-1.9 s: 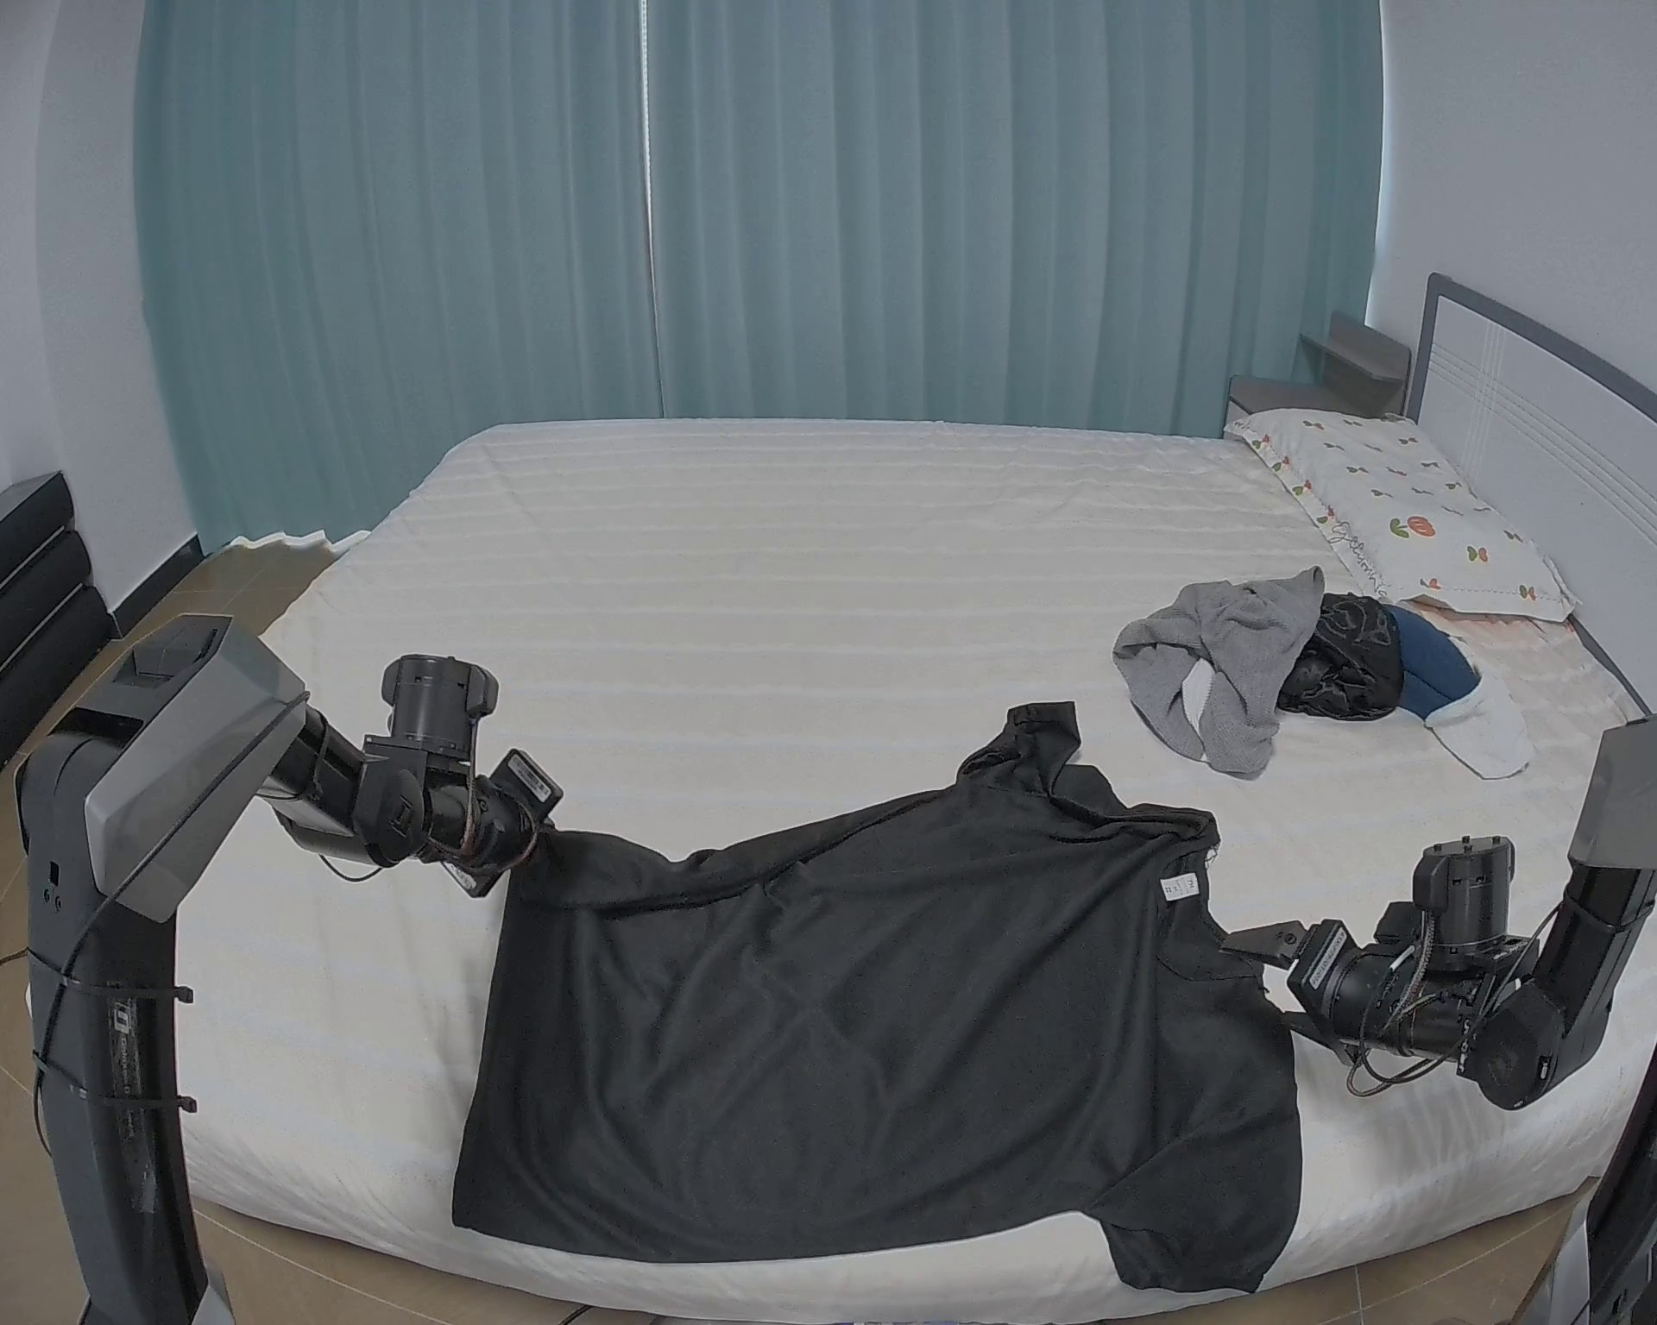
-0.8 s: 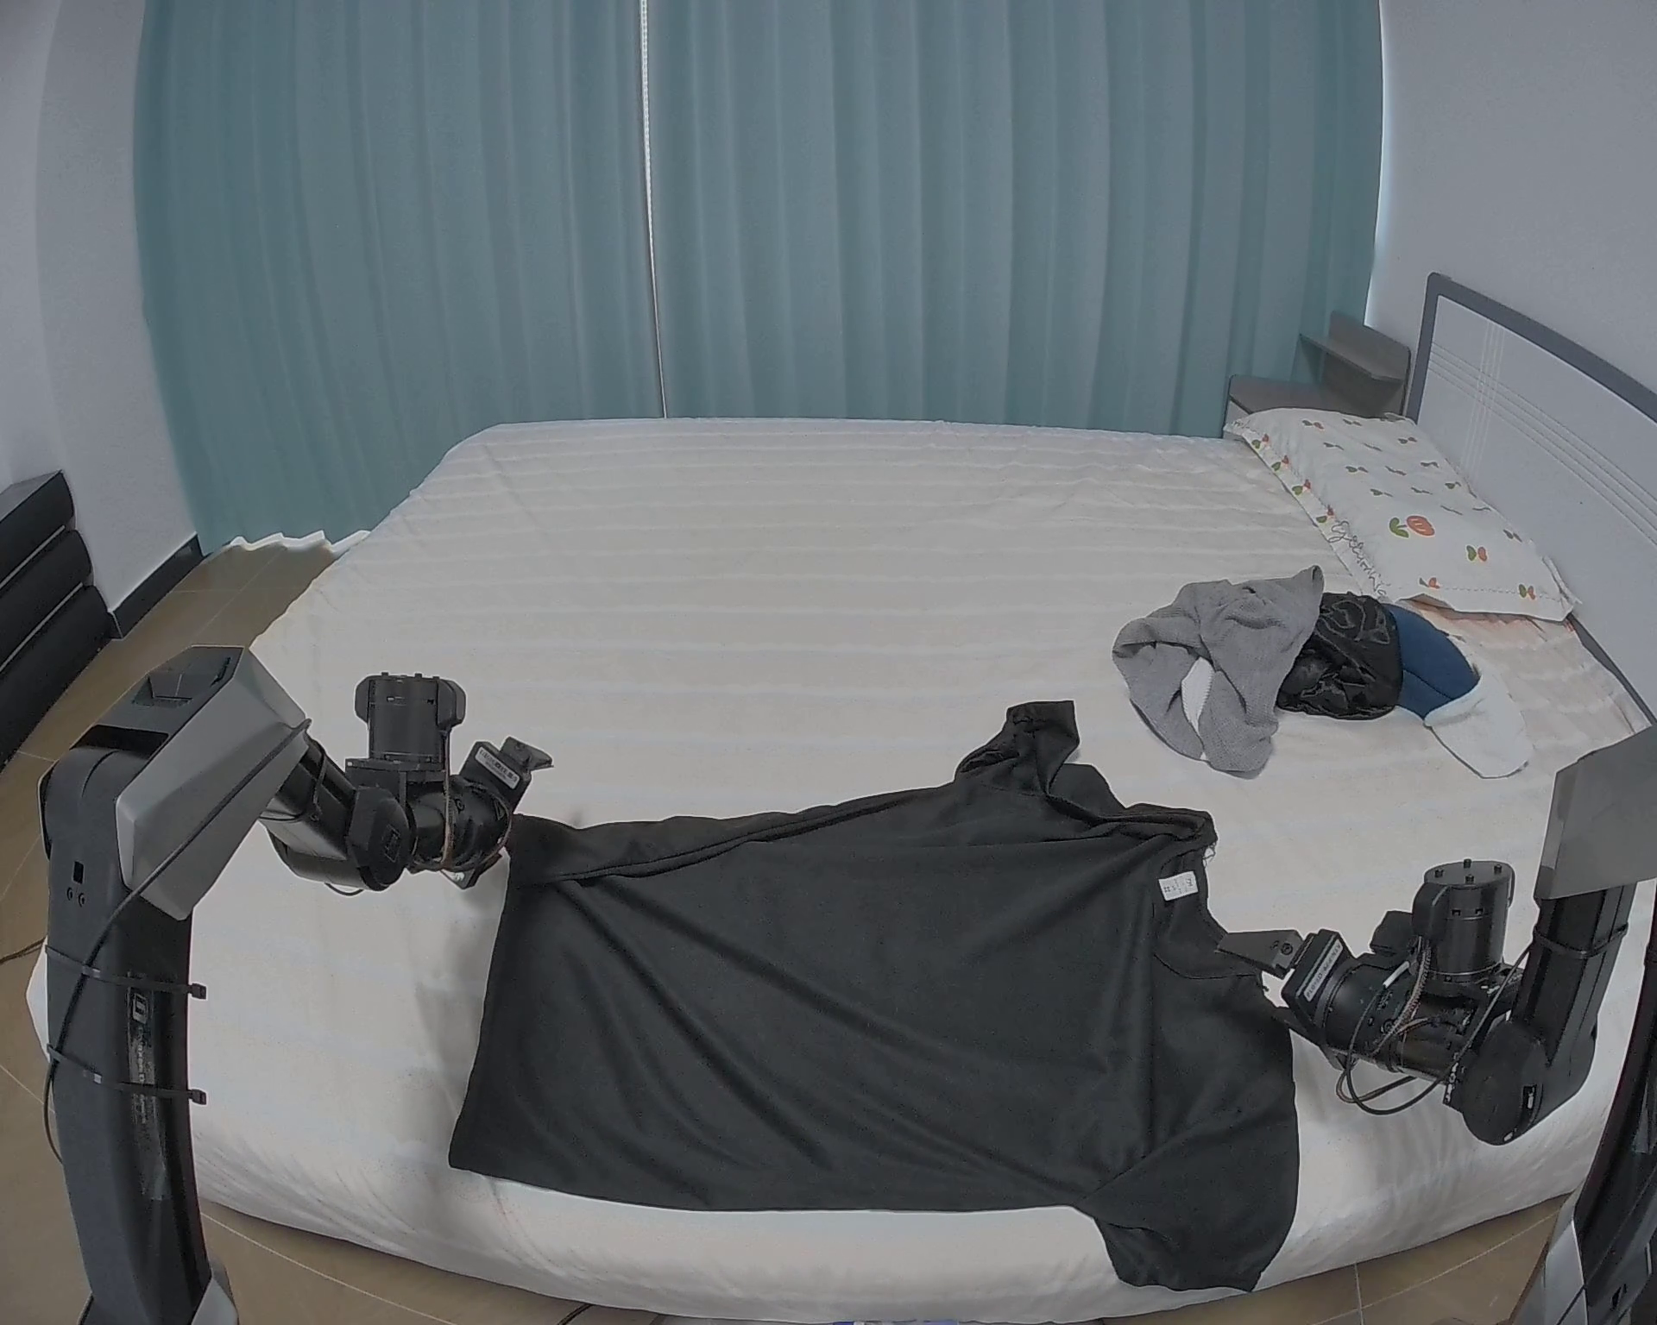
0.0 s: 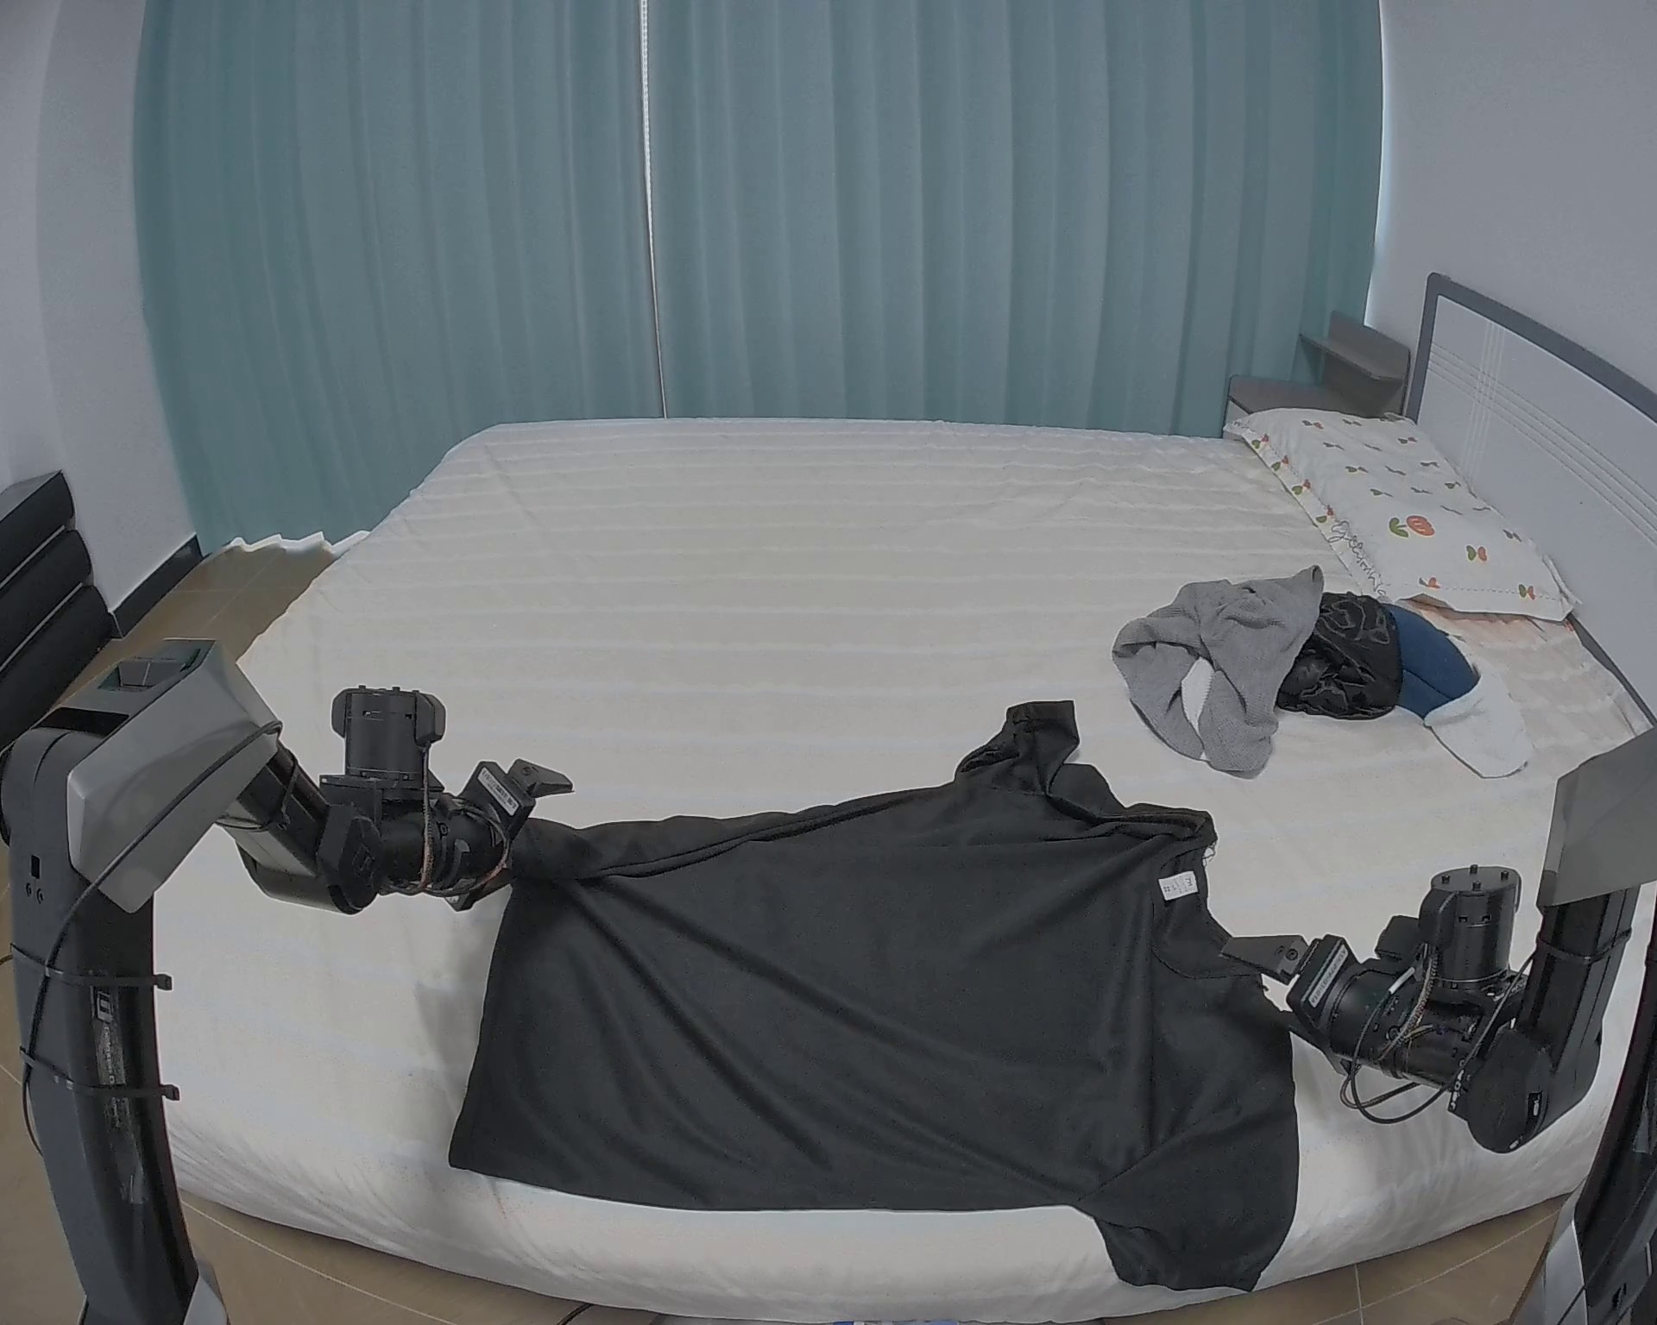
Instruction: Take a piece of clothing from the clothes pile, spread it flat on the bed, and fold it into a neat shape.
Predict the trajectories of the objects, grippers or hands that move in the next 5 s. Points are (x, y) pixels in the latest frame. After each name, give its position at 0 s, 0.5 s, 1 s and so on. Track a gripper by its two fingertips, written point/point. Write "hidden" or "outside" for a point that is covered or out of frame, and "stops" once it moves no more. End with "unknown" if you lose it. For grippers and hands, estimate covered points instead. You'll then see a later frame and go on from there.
robot's left gripper: (506, 870)/(562, 785) (499, 863)/(558, 776) (514, 905)/(583, 827) (513, 884)/(581, 808) (544, 850)/(548, 845) (525, 790)/(528, 785) (505, 737)/(508, 731) (510, 745)/(513, 740) (516, 754)/(518, 748) stops
robot's right gripper: (1234, 936)/(1286, 1004) (1237, 937)/(1288, 1005) (1237, 938)/(1288, 1006) (1236, 938)/(1287, 1006) (1236, 939)/(1287, 1007) (1236, 939)/(1287, 1006) (1236, 925)/(1286, 993) (1201, 870)/(1263, 934) (1092, 762)/(1167, 825) (1003, 763)/(1082, 820) (1022, 731)/(1095, 788)

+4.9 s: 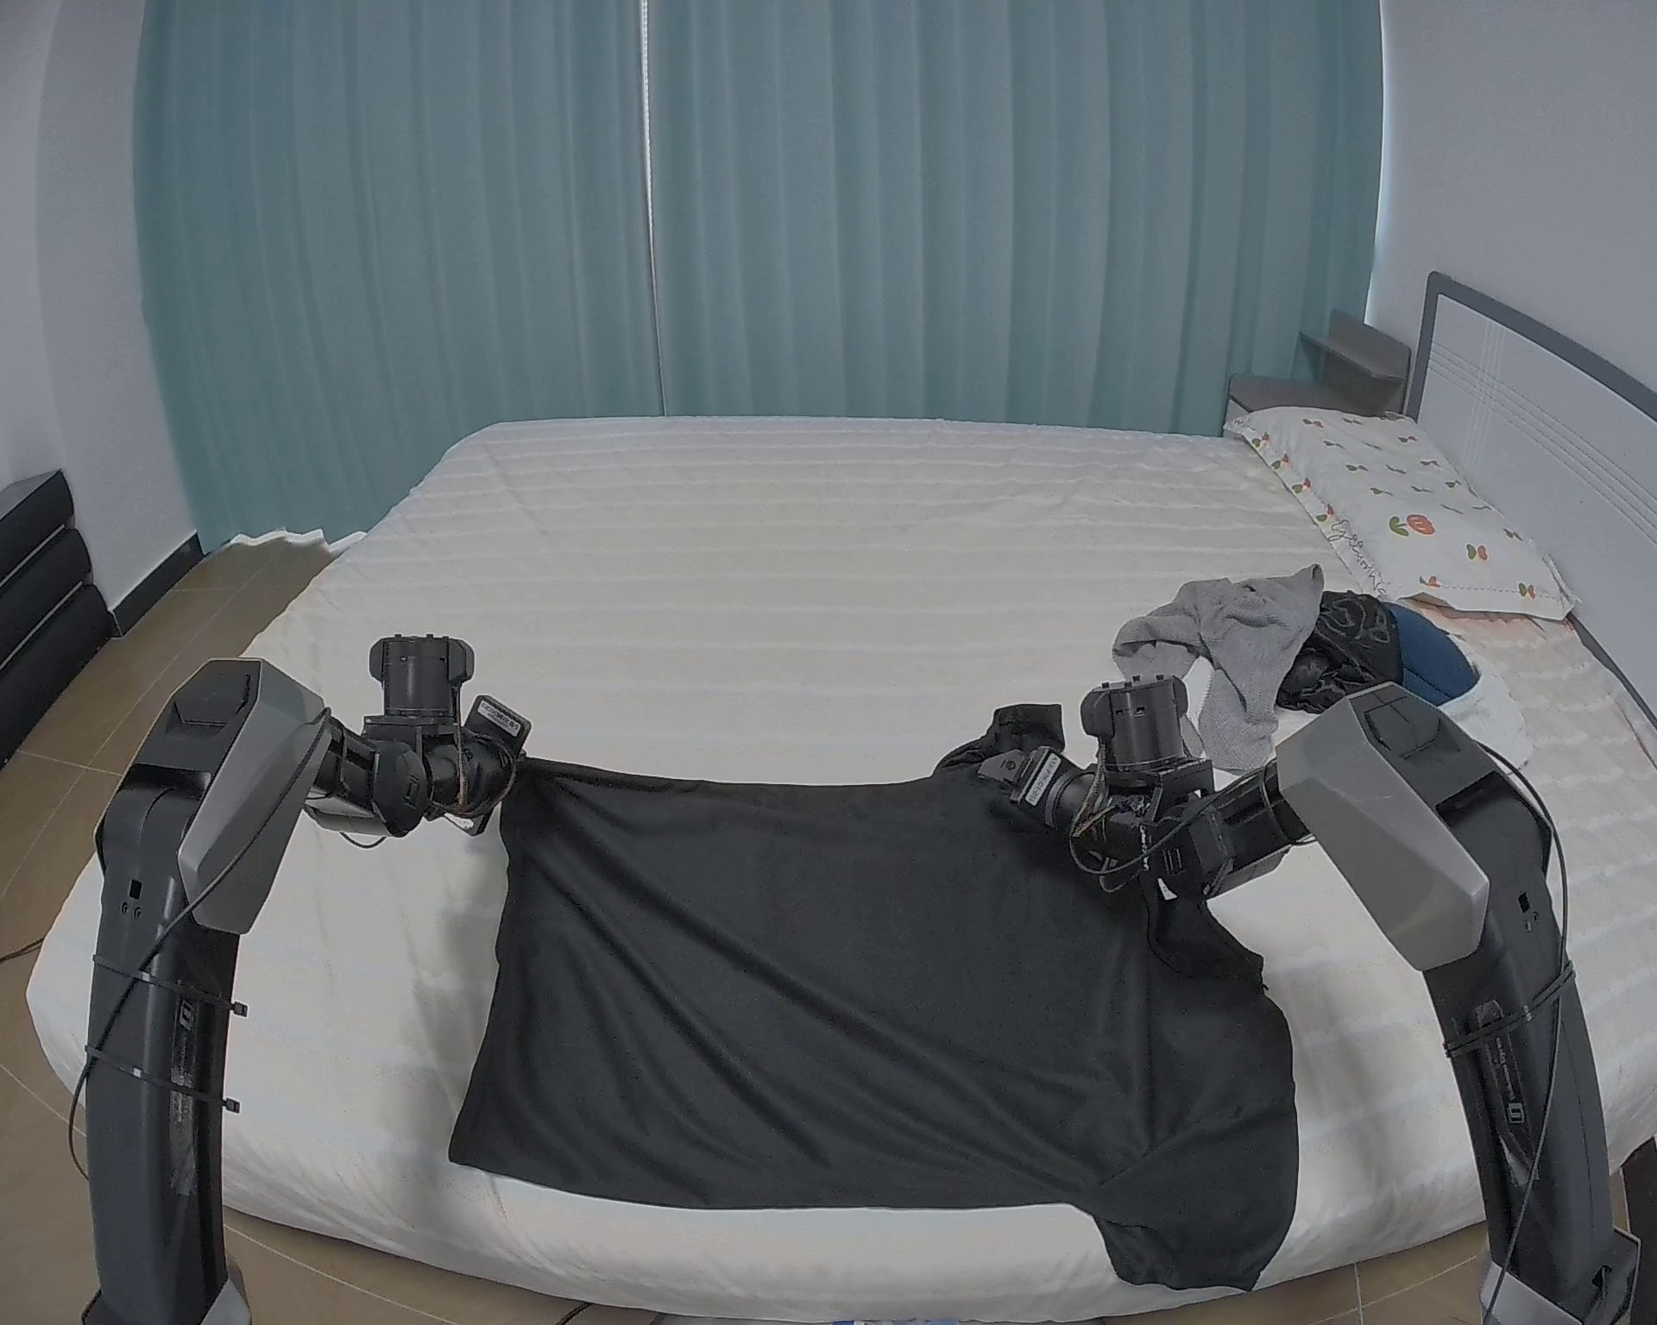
black T-shirt: (891, 983) (893, 981) (893, 981) (893, 981) (893, 970) (895, 953) (894, 956) (894, 964) (895, 967) (894, 958) (887, 906)
robot's left gripper: (517, 763)/(520, 757) (517, 763)/(520, 757) (517, 762)/(520, 756) (517, 762)/(520, 756) (514, 754)/(516, 749) (510, 735)/(513, 730) (517, 739)/(520, 734) (503, 788)/(543, 702) (473, 801)/(514, 709) (457, 896)/(503, 795) (472, 974)/(519, 863)
robot's right gripper: (1004, 748)/(1079, 804) (1116, 689)/(1180, 747) (1090, 727)/(1161, 766) (1105, 745)/(1138, 762) (1153, 710)/(1157, 712) (1180, 665)/(1184, 668) (1177, 680)/(1182, 683) (1137, 699)/(1205, 741) (1169, 747)/(1238, 798) (1213, 852)/(1279, 916) (1225, 921)/(1285, 990)

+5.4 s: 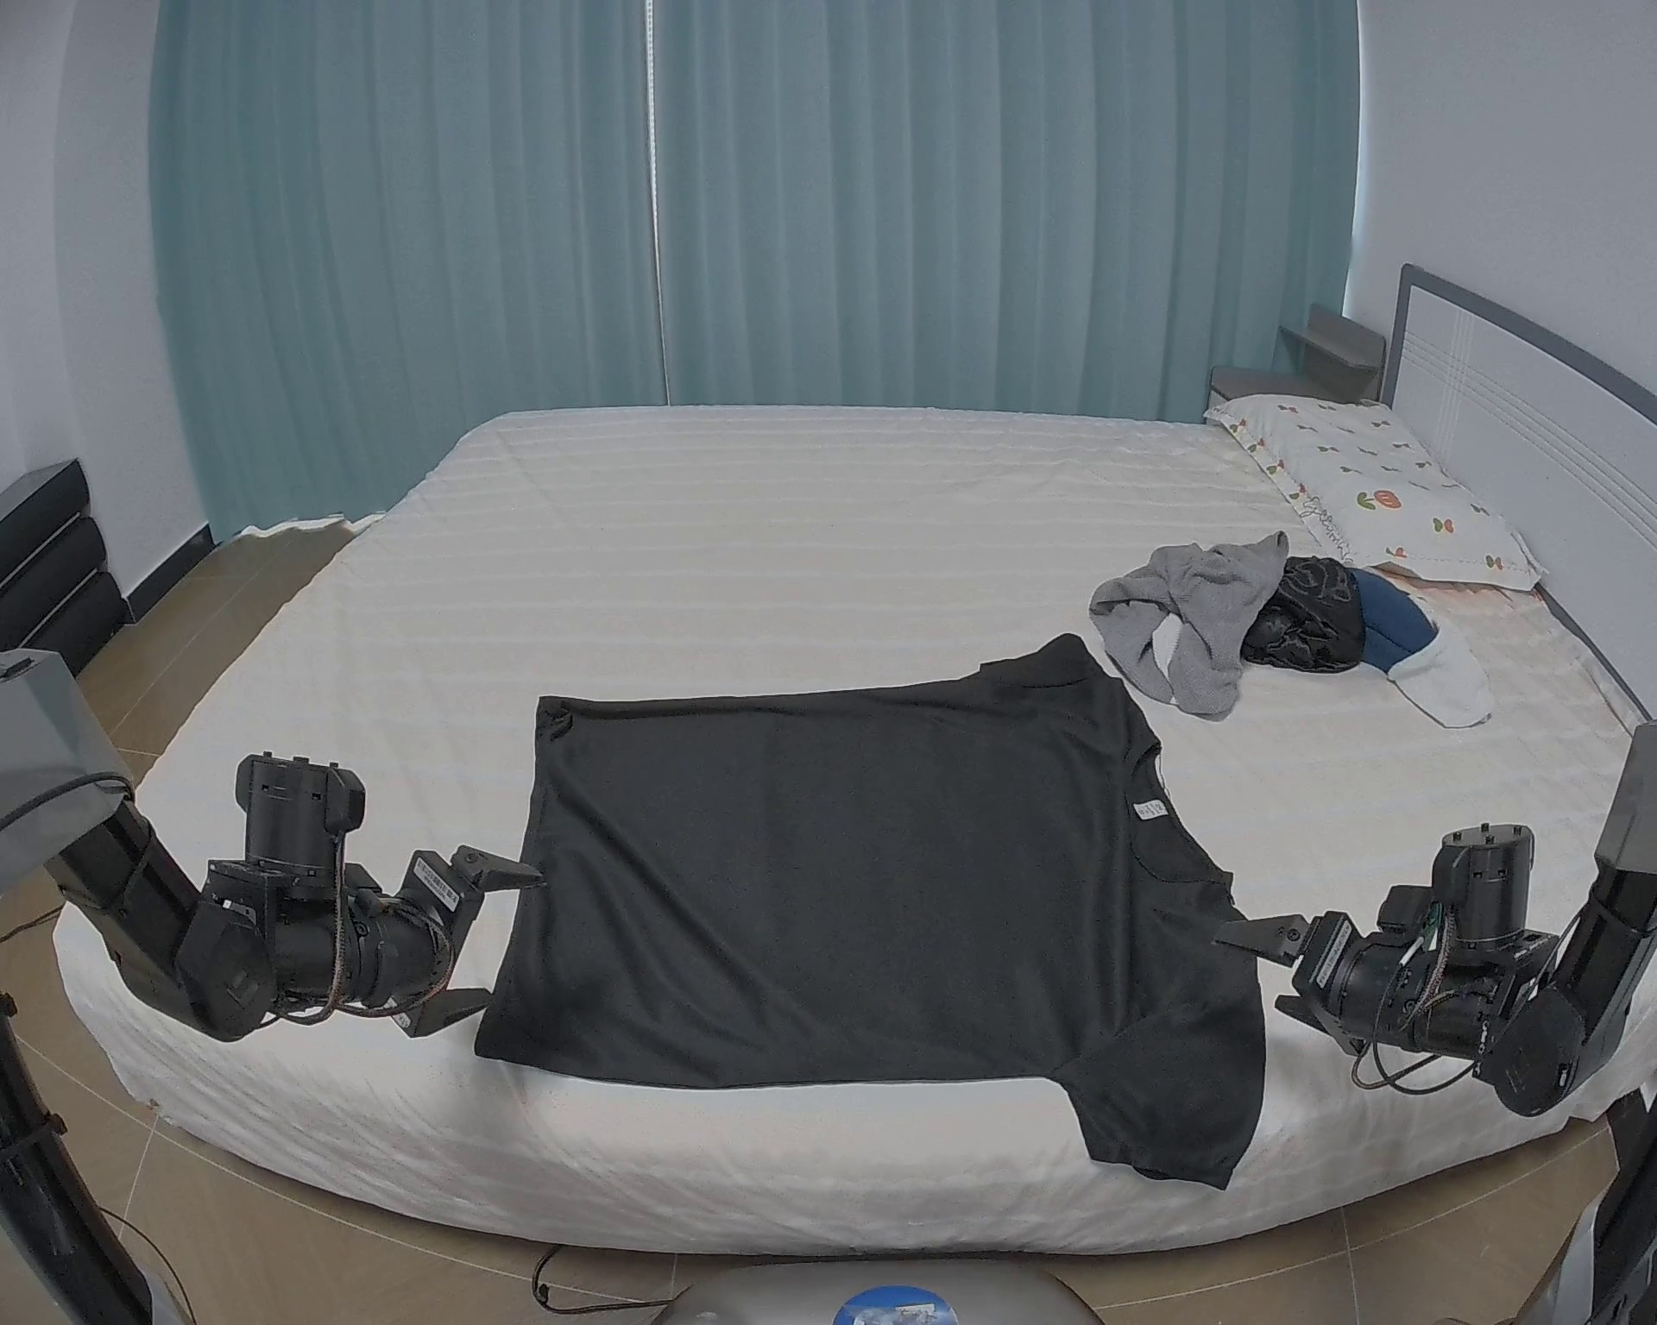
black T-shirt: (883, 888) (854, 888) (854, 890) (854, 890) (853, 892) (852, 893) (853, 894) (854, 899) (853, 916) (850, 949) (847, 982)
robot's left gripper: (490, 994)/(538, 883) (444, 1018)/(507, 924) (417, 1057)/(488, 976) (454, 1047)/(491, 1012) (448, 1060)/(454, 1056) (444, 1055)/(449, 1051) (439, 1054)/(444, 1050) (417, 1057)/(422, 1054) (399, 1073)/(405, 1070) (378, 1124)/(385, 1123) (366, 1150)/(373, 1150)
robot's right gripper: (1224, 925)/(1280, 991) (1221, 960)/(1278, 1022) (1221, 969)/(1279, 1030) (1218, 981)/(1279, 1039) (1203, 1026)/(1271, 1071) (1179, 1025)/(1245, 1065) (1215, 1078)/(1218, 1079) (1245, 1082)/(1249, 1083) (1259, 1136)/(1263, 1136) (1270, 1174)/(1275, 1174) (1282, 1193)/(1286, 1192)

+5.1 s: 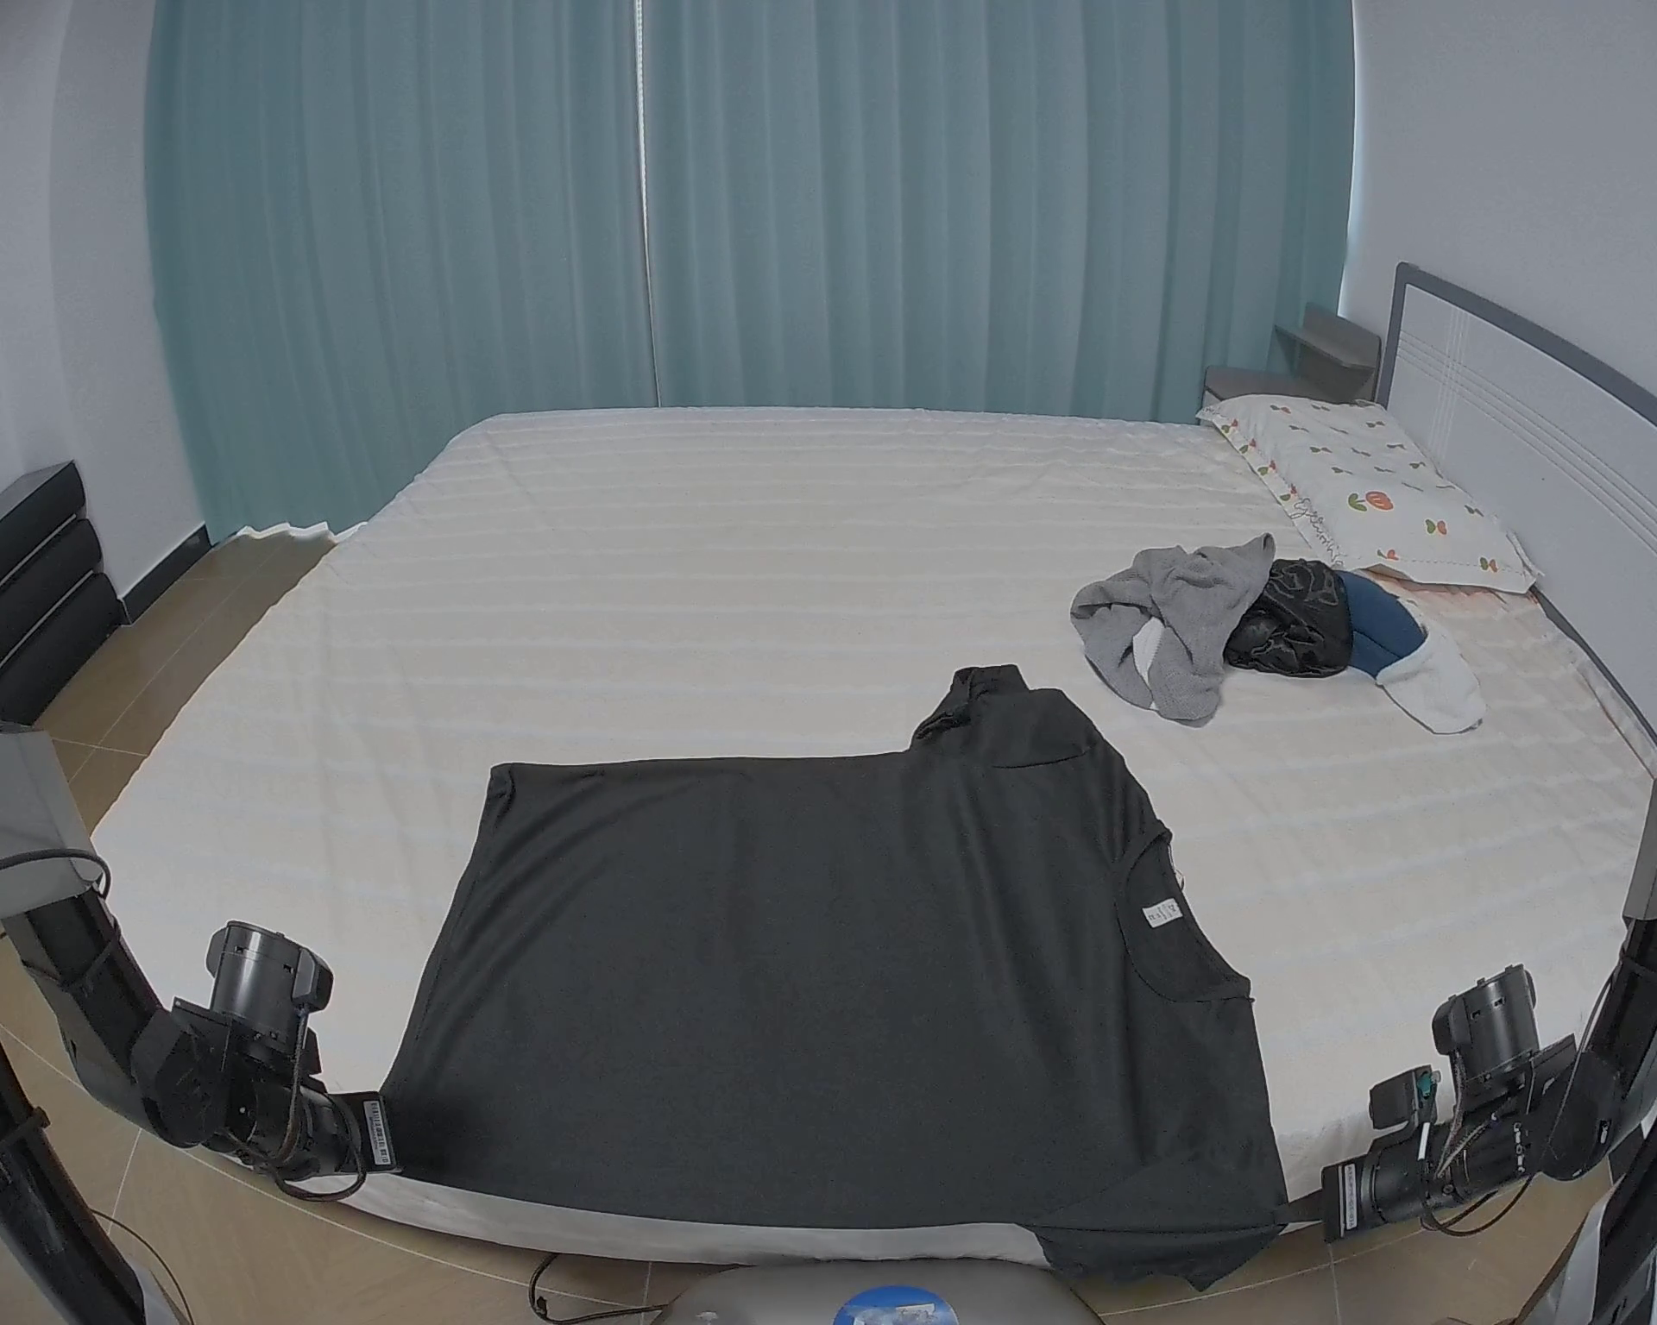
black T-shirt: (847, 989) (848, 965) (850, 942) (851, 924) stops
robot's left gripper: (363, 1149)/(371, 1149) (355, 1143)/(362, 1143) (355, 1040)/(362, 1038) (361, 1008)/(368, 1006) (401, 979)/(407, 976) (403, 967)/(409, 964) (391, 963)/(397, 960) (417, 963)/(424, 959) (433, 963)/(449, 953) (391, 974)/(475, 909) (384, 958)/(457, 878)
robot's right gripper: (1285, 1207)/(1290, 1205) (1298, 1186)/(1303, 1184) (1312, 1043)/(1317, 1043) (1310, 989)/(1315, 989) (1274, 952)/(1279, 953) (1254, 935)/(1258, 935) (1255, 928)/(1260, 929) (1233, 908)/(1237, 908) (1196, 913)/(1221, 916) (1175, 873)/(1253, 908) (1202, 876)/(1264, 952)

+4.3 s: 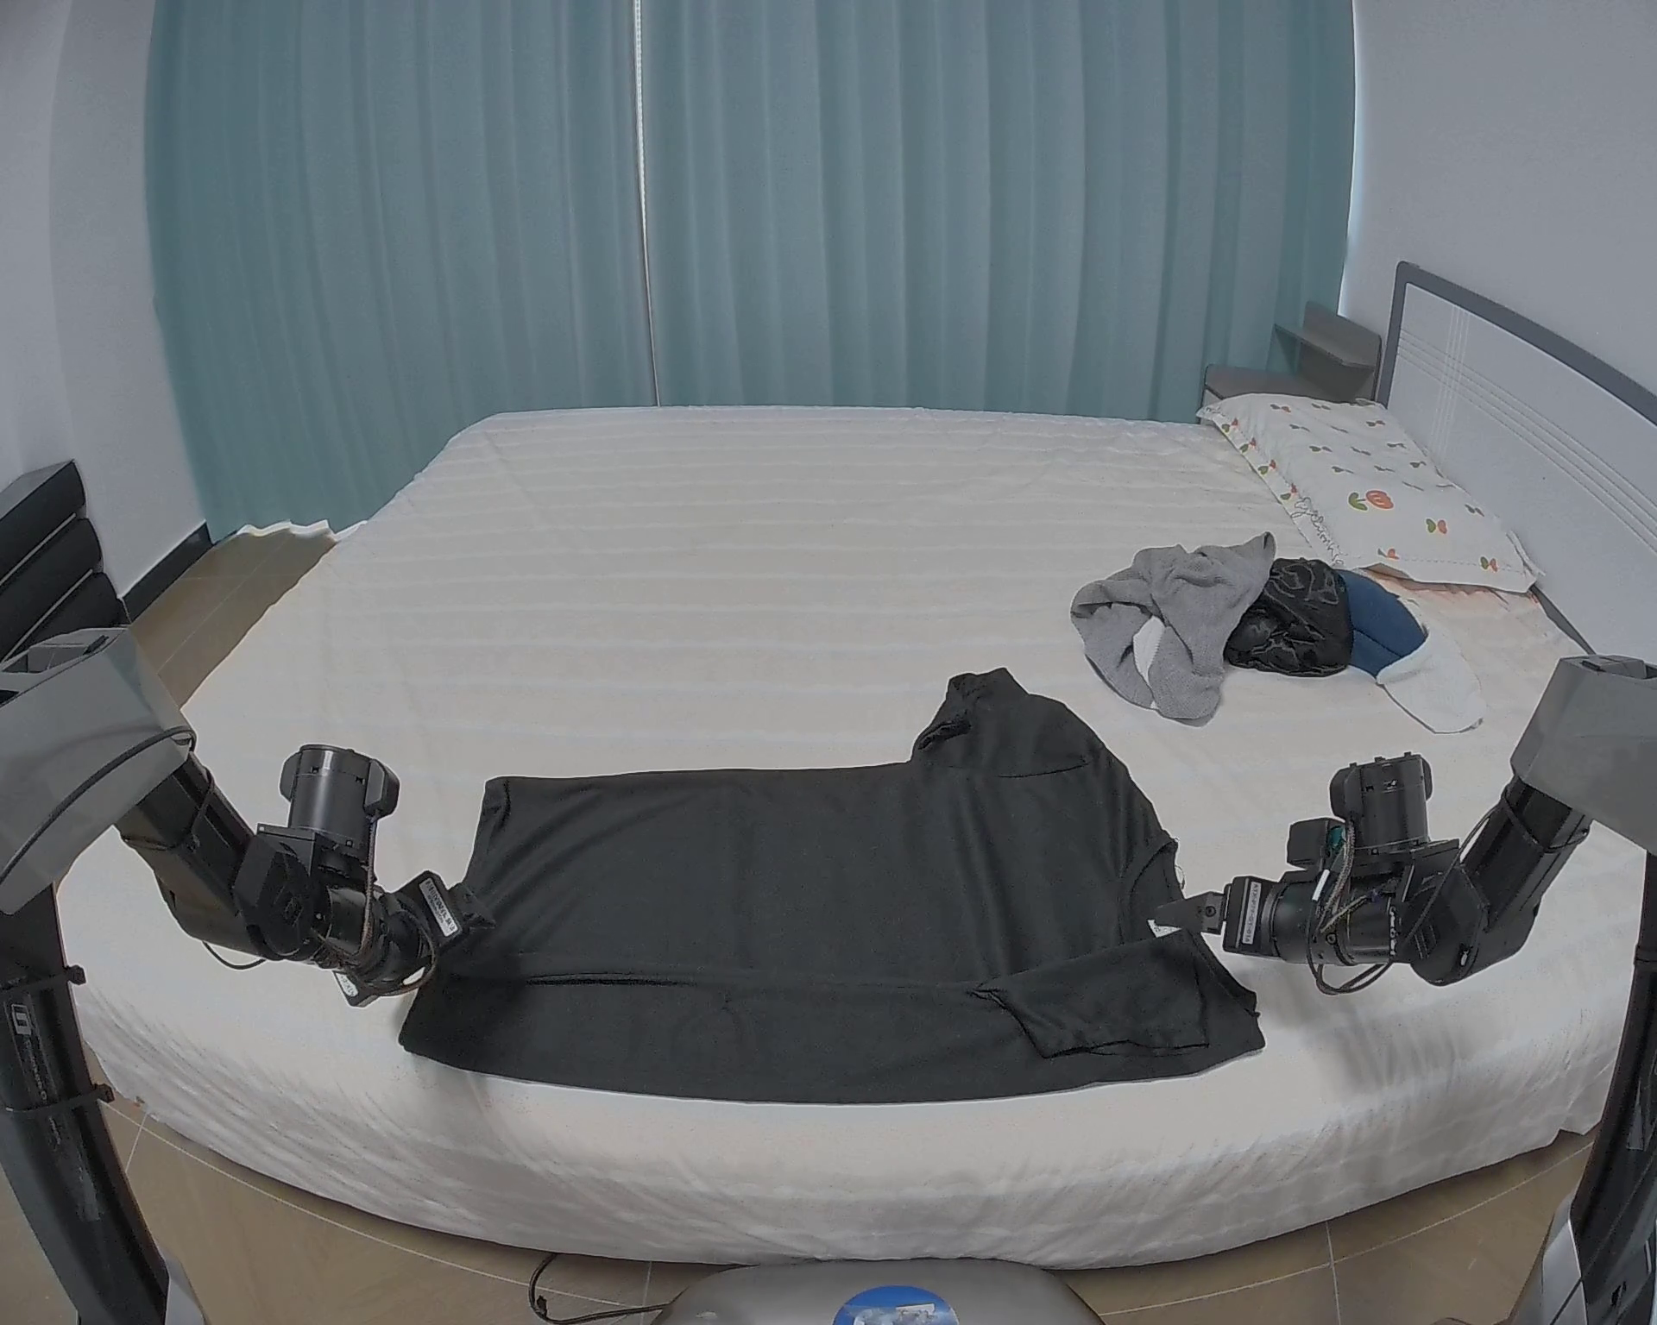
black T-shirt: (844, 921) (844, 921) (850, 921) (864, 935) (876, 970) (880, 997) (869, 1008) stops
robot's left gripper: (399, 981)/(486, 922) (387, 962)/(461, 884) (382, 957)/(454, 875) (388, 960)/(460, 877) (393, 964)/(466, 882) (399, 968)/(472, 886) (399, 988)/(479, 908) (424, 1059)/(523, 997) (446, 1060)/(541, 996) (416, 985)/(483, 897) (413, 997)/(480, 910)
robot's right gripper: (1165, 898)/(1246, 919) (1198, 878)/(1267, 937) (1196, 885)/(1258, 962) stops

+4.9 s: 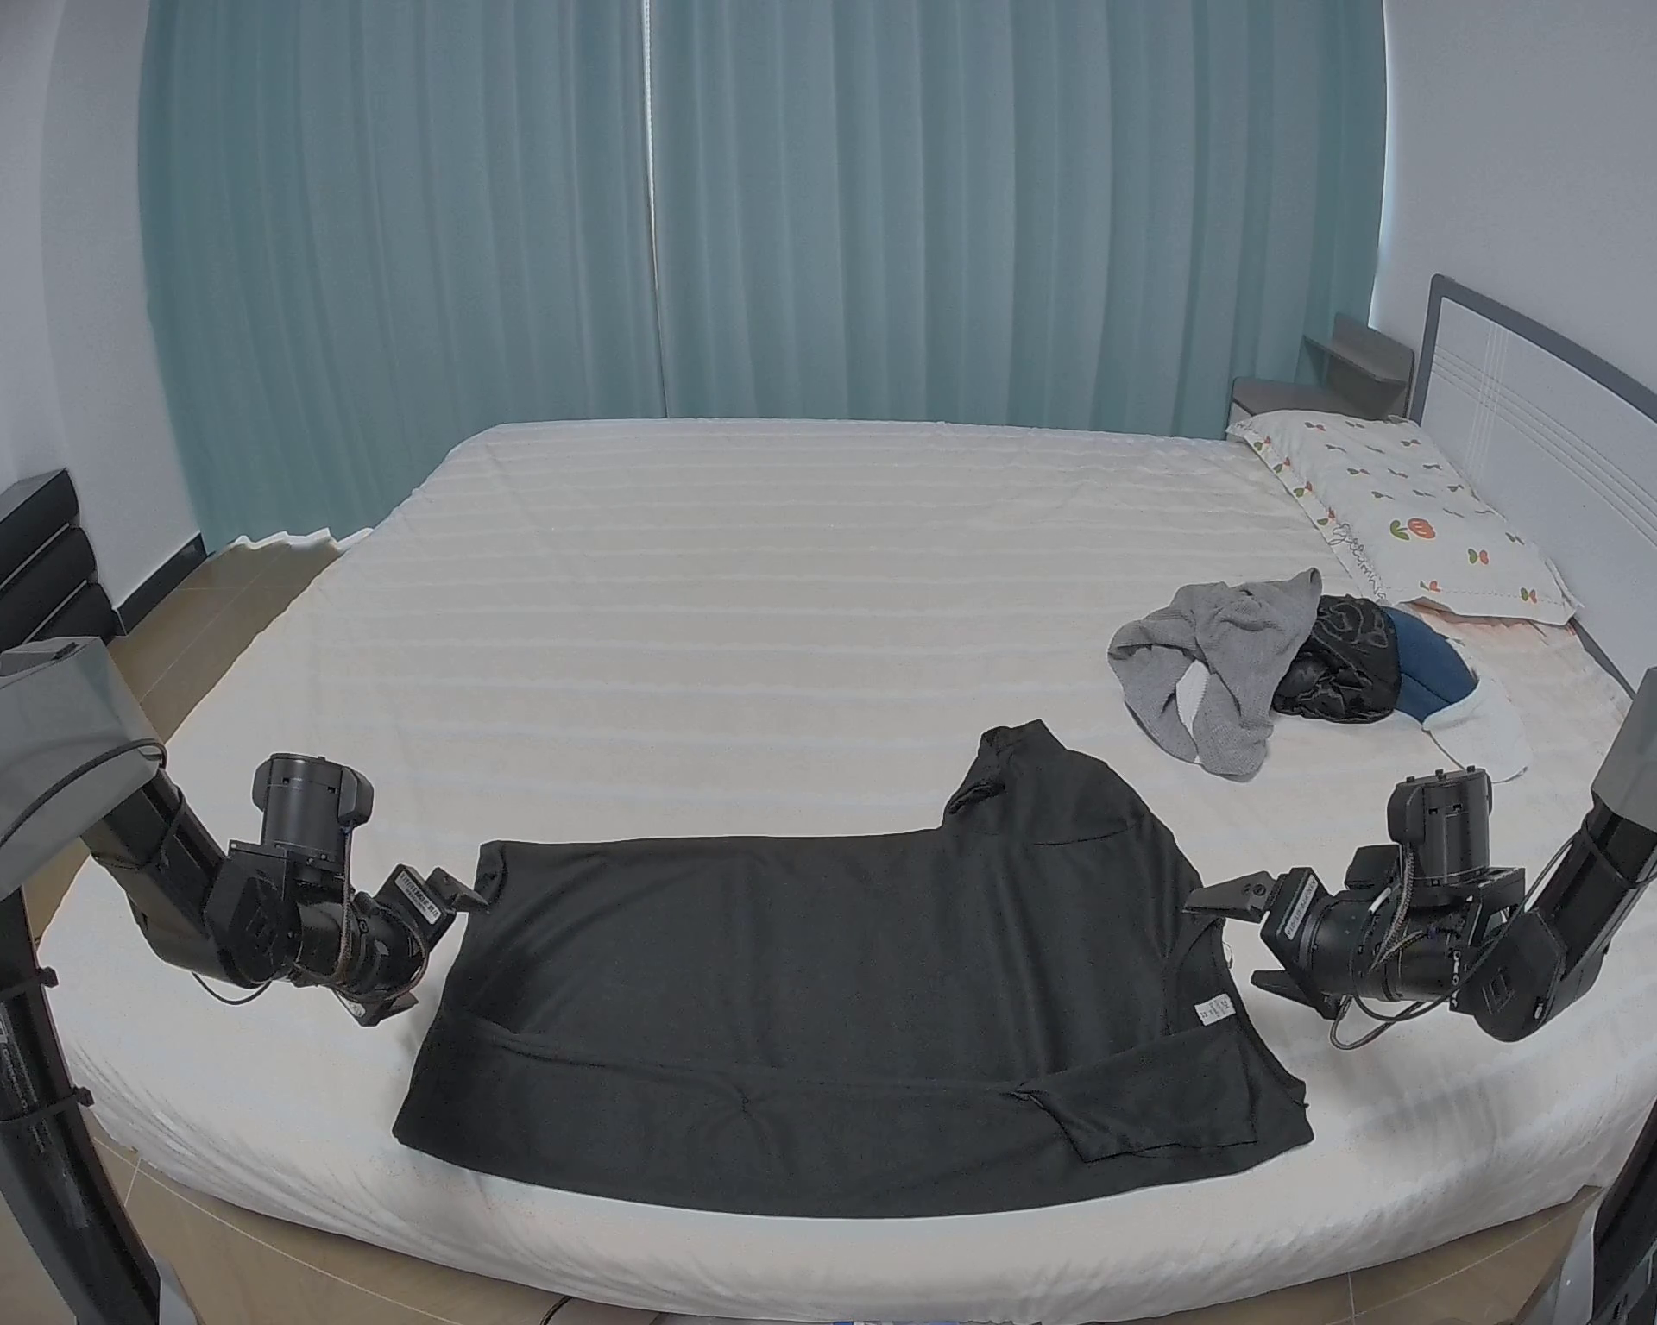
black T-shirt: (862, 1009) (863, 978) (865, 947) stops
robot's left gripper: (413, 997)/(481, 910) (409, 992)/(479, 906) (431, 955)/(519, 903) (458, 954)/(523, 916) (464, 943)/(469, 940) (445, 932)/(449, 929) (443, 931)/(448, 928) (444, 933)/(449, 930) (441, 934)/(445, 930) (438, 940)/(443, 937) (420, 968)/(479, 931)
robot's right gripper: (1195, 892)/(1257, 965) (1194, 901)/(1258, 970) (1193, 904)/(1259, 971) (1188, 924)/(1257, 984) (1191, 909)/(1262, 969) (1165, 914)/(1244, 952) (1148, 943)/(1227, 966) (1178, 959)/(1207, 966) (1204, 936)/(1209, 937) (1215, 922)/(1218, 923) (1184, 925)/(1235, 940)

